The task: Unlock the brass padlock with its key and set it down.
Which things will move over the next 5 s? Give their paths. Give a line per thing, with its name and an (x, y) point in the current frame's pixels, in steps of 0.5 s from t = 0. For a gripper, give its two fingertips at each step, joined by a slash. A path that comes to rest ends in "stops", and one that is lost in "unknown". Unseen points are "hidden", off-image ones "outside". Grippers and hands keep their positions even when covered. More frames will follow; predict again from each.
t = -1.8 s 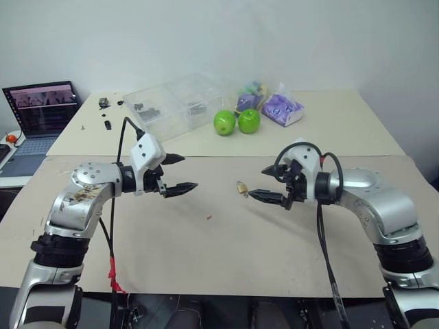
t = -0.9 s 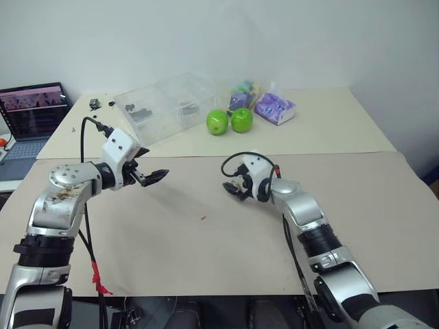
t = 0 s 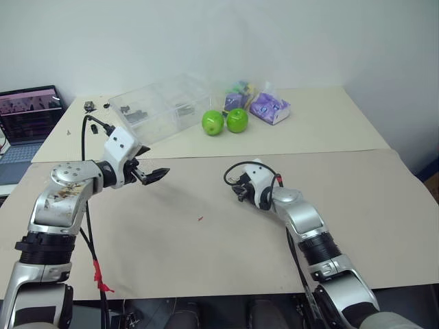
brass padlock: hidden (220, 191) (207, 206) (199, 215) stops
left gripper: (151, 149)/(170, 169) (154, 152)/(172, 173) (158, 154)/(175, 176) (167, 159)/(182, 182) (188, 179)/(193, 205) (205, 196)/(201, 223) (206, 206)/(200, 232) (209, 207)/(202, 233) (214, 205)/(208, 230) (214, 205)/(208, 230) (211, 208)/(207, 224)
right gripper: (235, 184)/(232, 188) (224, 188)/(221, 195) (212, 204)/(209, 213) (218, 202)/(214, 219) (246, 190)/(237, 212) (265, 190)/(253, 210) (272, 189)/(258, 209) stops

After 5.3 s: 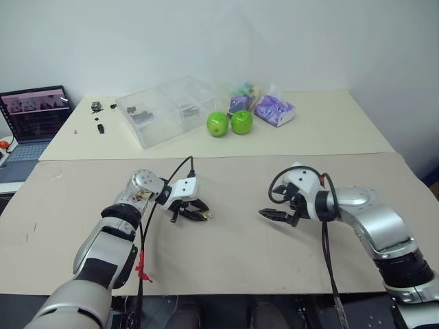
brass padlock: (202, 215) (211, 202) (231, 173) (240, 173) (246, 174) (244, 175) (245, 175) (245, 175) (245, 176) (249, 176) (250, 174)
small silver key: (211, 216) (219, 203) (240, 173) (250, 173) (255, 175) (254, 176) (254, 176) (254, 176) (255, 178) (259, 178) (259, 174)
left gripper: (209, 210)/(207, 219) (217, 198)/(216, 207) (237, 169)/(237, 179) (246, 170)/(247, 180) (251, 171)/(252, 181) (250, 173)/(251, 182) (250, 173)/(252, 182) (250, 173)/(252, 182) (252, 173)/(252, 183) (256, 172)/(256, 184) (255, 170)/(257, 180)
right gripper: (272, 191)/(259, 212) (271, 188)/(259, 210) (272, 178)/(262, 205) (253, 160)/(248, 195) (248, 166)/(246, 184) (256, 167)/(253, 182) (257, 168)/(254, 183) (255, 172)/(254, 180) (255, 176)/(255, 179) (258, 178)/(257, 188) (265, 166)/(262, 188)

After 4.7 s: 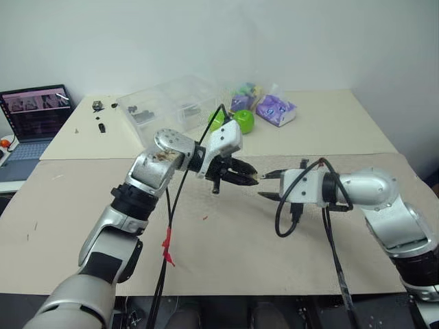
brass padlock: (252, 176) (248, 172) (246, 174) (249, 177) (240, 186) stops
small silver key: (261, 177) (258, 172) (256, 175) (259, 177) (250, 186) stops
left gripper: (257, 172)/(259, 183) (253, 169)/(256, 178) (252, 172)/(254, 180) (254, 175)/(257, 183) (246, 184)/(247, 192) (245, 187)/(245, 195) (244, 186)/(245, 193) (243, 184)/(244, 192) stops
right gripper: (260, 178)/(258, 193) (269, 158)/(265, 185) (250, 165)/(248, 193) (250, 162)/(248, 190) (244, 169)/(241, 200) (243, 173)/(240, 202) (242, 176)/(239, 199) (241, 180)/(237, 194) stops

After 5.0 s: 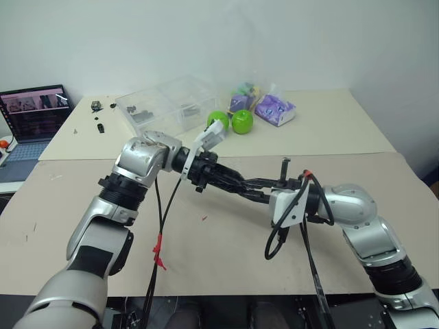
brass padlock: (240, 188) (246, 183) (249, 179) (250, 178) (250, 178) (250, 180) (250, 178) (247, 174) (247, 174) (258, 171) (250, 185)
small silver key: (250, 189) (258, 185) (263, 182) (263, 182) (263, 182) (263, 182) (263, 181) (261, 177) (260, 177) (271, 172) hidden
left gripper: (245, 182)/(247, 191) (229, 145)/(235, 160) (220, 132)/(228, 151) (226, 150)/(230, 164) (236, 162)/(237, 164) (242, 174)/(242, 176) (243, 180)/(243, 182) (242, 182)/(242, 184) (240, 182)/(240, 184) (224, 176)/(227, 191) (213, 164)/(220, 186)
right gripper: (241, 182)/(238, 193) (246, 178)/(244, 187) (250, 175)/(249, 183) (251, 175)/(249, 182) (251, 175)/(249, 182) (251, 175)/(248, 183) (250, 173)/(248, 181) (248, 169)/(246, 177) (248, 169)/(245, 177) (259, 166)/(256, 174) (251, 180)/(249, 187)

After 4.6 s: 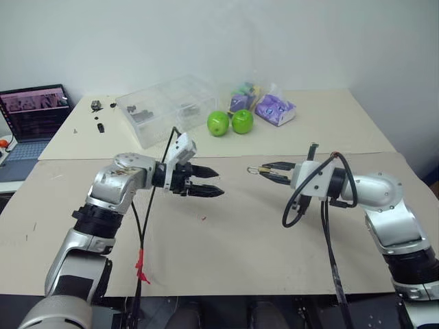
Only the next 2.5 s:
brass padlock: (261, 170) (248, 189) (235, 207) (228, 220) (235, 217) (232, 218)
small silver key: (274, 171) hidden hidden hidden hidden (242, 221)
left gripper: (219, 175)/(224, 193) (212, 161)/(220, 184) (204, 147)/(215, 176) (200, 141)/(212, 173) (203, 143)/(217, 175) (200, 154)/(214, 184)
right gripper: (261, 165)/(259, 173) (249, 184)/(246, 190) (236, 203)/(233, 208) (230, 216)/(227, 221) (247, 210)/(241, 219) (285, 180)/(277, 202)

